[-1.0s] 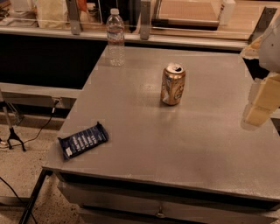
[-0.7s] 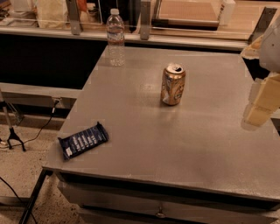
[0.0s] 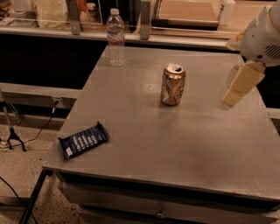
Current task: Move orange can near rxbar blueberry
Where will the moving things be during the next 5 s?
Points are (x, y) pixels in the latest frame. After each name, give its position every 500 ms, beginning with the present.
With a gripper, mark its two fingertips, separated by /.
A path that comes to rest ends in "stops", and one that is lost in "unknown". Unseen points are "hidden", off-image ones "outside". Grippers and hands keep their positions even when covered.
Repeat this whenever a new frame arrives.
orange can: (173, 84) (173, 84) (173, 84) (173, 84) (172, 84) (170, 85) (169, 86) (168, 86) (164, 83) (155, 86) (142, 93)
robot gripper: (223, 106)/(227, 45) (202, 100)/(208, 49) (175, 101)/(182, 60) (173, 100)/(180, 61) (171, 93)/(175, 71) (170, 90)/(173, 76) (169, 92)/(172, 77) (167, 92)/(170, 76) (164, 88)/(167, 73) (155, 91)/(158, 76) (143, 99)/(146, 82)

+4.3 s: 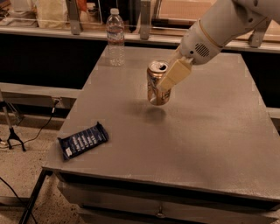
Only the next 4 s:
orange can: (159, 83) (146, 91) (134, 98) (124, 104) (122, 105) (120, 102) (119, 99) stops
robot gripper: (159, 88)/(162, 73) (147, 96)/(150, 80) (136, 104)/(138, 87) (126, 110)/(128, 91) (124, 110)/(126, 92) (122, 109)/(124, 90) (122, 107)/(124, 89) (130, 115)/(128, 77) (145, 115)/(141, 66)

